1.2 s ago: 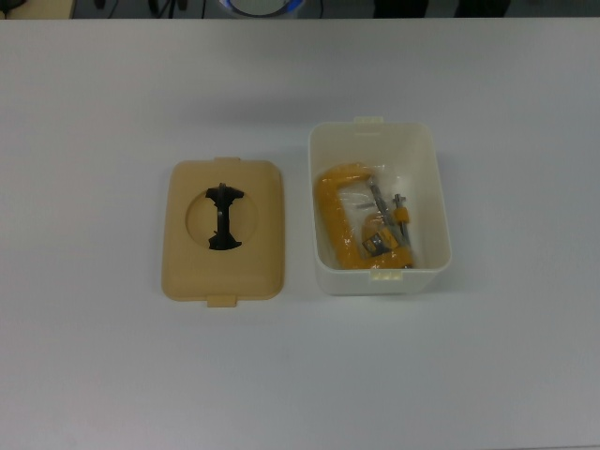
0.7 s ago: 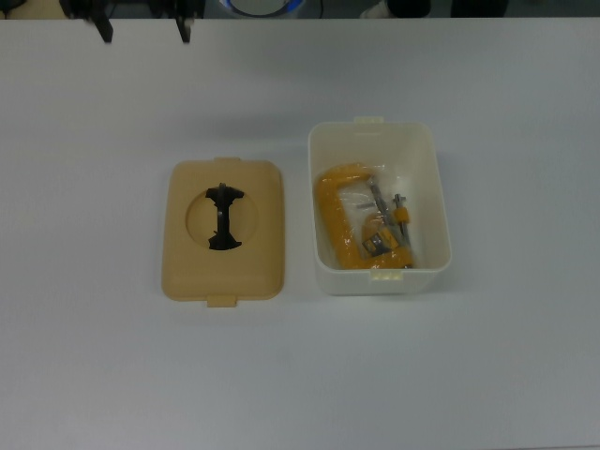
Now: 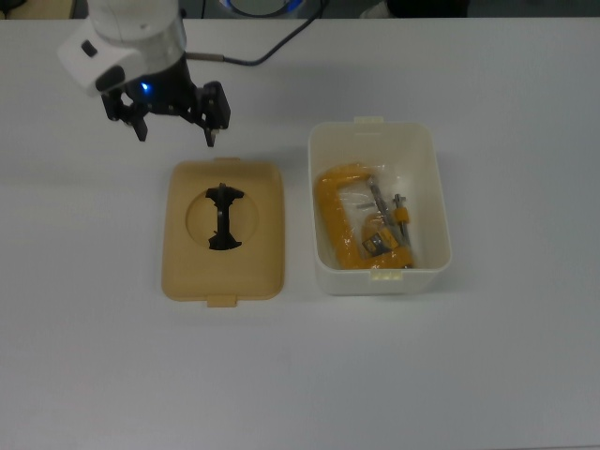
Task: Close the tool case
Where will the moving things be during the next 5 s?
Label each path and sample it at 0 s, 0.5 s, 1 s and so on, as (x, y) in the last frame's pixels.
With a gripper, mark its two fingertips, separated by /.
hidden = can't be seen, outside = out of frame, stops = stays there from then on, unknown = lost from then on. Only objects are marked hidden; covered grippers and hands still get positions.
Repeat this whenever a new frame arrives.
tan case lid with black handle: (223, 231) (223, 231) (223, 231) (224, 231) (221, 227) (196, 202) (205, 187) (255, 183) (320, 180) (360, 180) (375, 183)
gripper: (148, 137)/(210, 143) (165, 176)/(223, 184) (196, 202)/(251, 212) (207, 215)/(242, 222) (221, 221)/(227, 223) (190, 188)/(197, 189) (181, 162)/(188, 163) (245, 162)/(253, 162) (325, 156)/(333, 157) (367, 165)/(374, 165) (371, 168)/(389, 169)

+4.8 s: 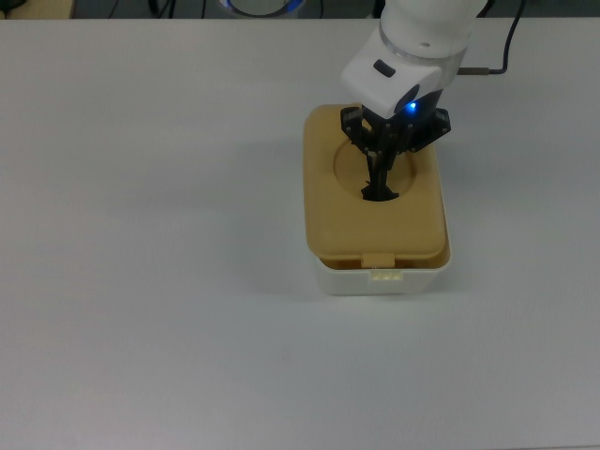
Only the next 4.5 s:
gripper: (379, 166)/(386, 166) (358, 167)/(398, 170) (342, 148)/(408, 154) (281, 89)/(351, 97) (175, 55)/(249, 65) (149, 44)/(225, 53) (147, 51)/(220, 60) (137, 50)/(211, 60) stops

